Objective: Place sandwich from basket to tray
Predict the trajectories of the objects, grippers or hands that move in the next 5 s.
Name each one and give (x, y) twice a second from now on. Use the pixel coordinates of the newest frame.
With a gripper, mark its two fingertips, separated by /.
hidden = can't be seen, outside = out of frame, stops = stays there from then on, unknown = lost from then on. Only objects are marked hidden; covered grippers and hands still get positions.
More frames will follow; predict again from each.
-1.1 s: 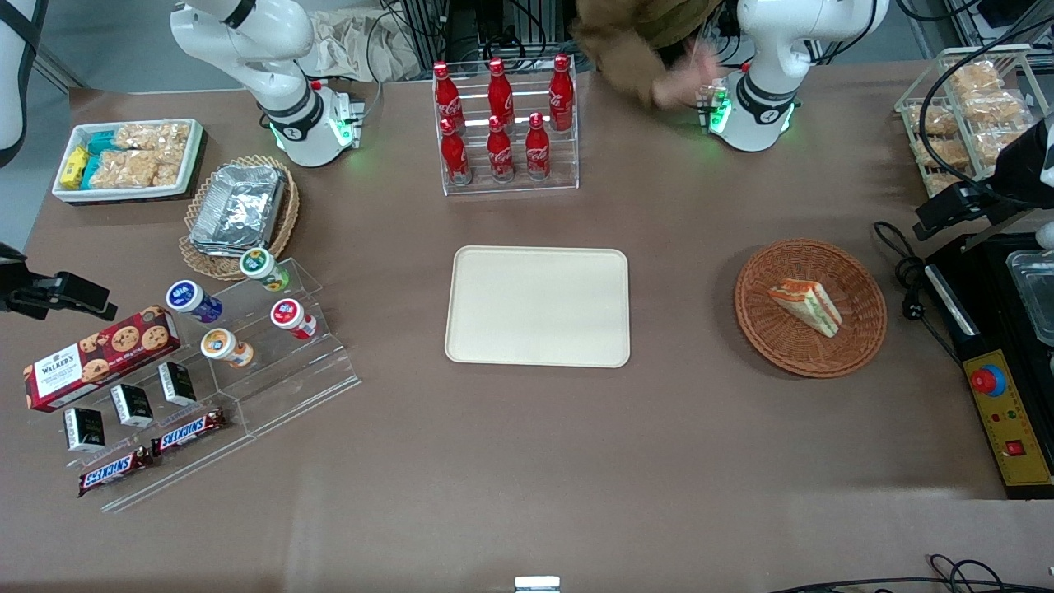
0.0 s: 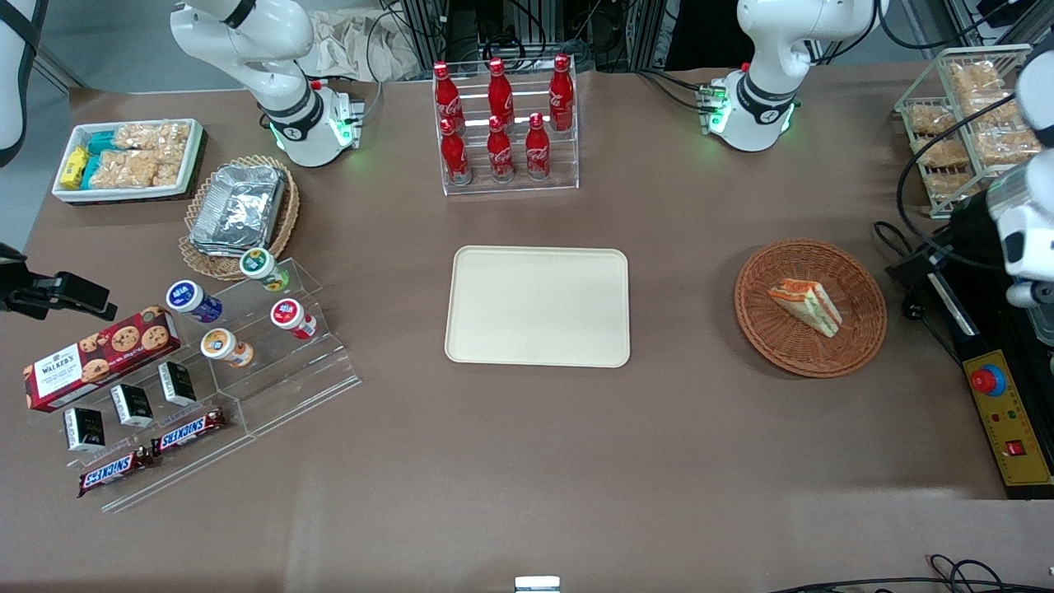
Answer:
wrapped triangular sandwich: (807, 305) (807, 305) (807, 305) (807, 305) (813, 304) (820, 303) (786, 280) (751, 256) (661, 274) (621, 298) (612, 304)
gripper: (892, 275)/(935, 242) (850, 302)/(874, 265) (823, 310)/(841, 274) (801, 317)/(818, 284) (797, 311)/(808, 291) (812, 303)/(818, 293) (874, 264)/(882, 256) (774, 232)/(787, 227) (645, 254)/(656, 252) (613, 275)/(623, 275) (601, 289)/(610, 290)

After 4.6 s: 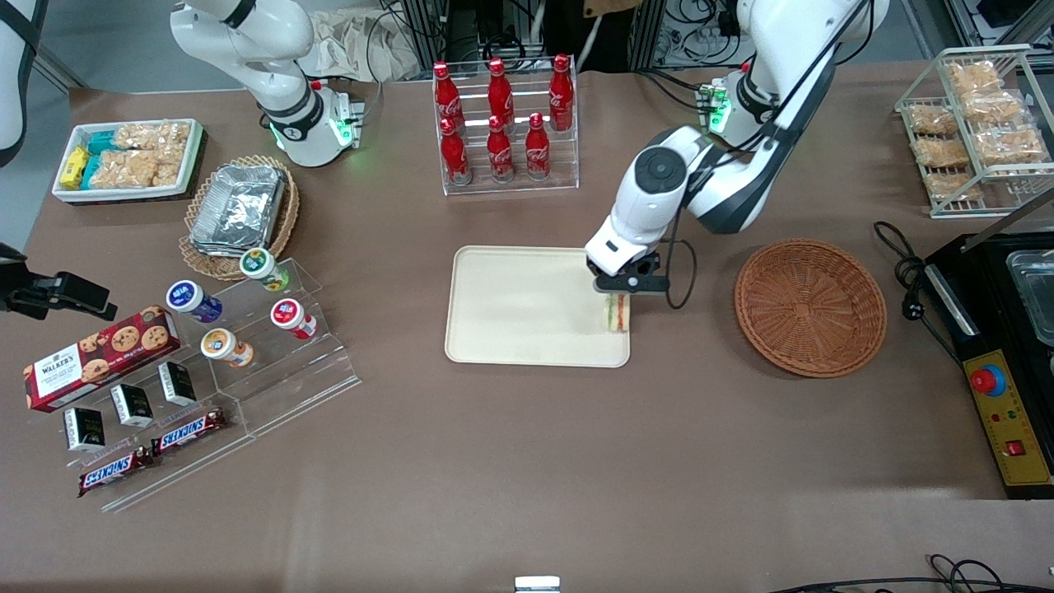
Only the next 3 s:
gripper: (608, 280)/(618, 281) (600, 293)/(609, 294) (587, 297)/(619, 298) (584, 314)/(629, 305) (657, 294)/(707, 263) (778, 259)/(838, 234) (889, 211)/(957, 202)

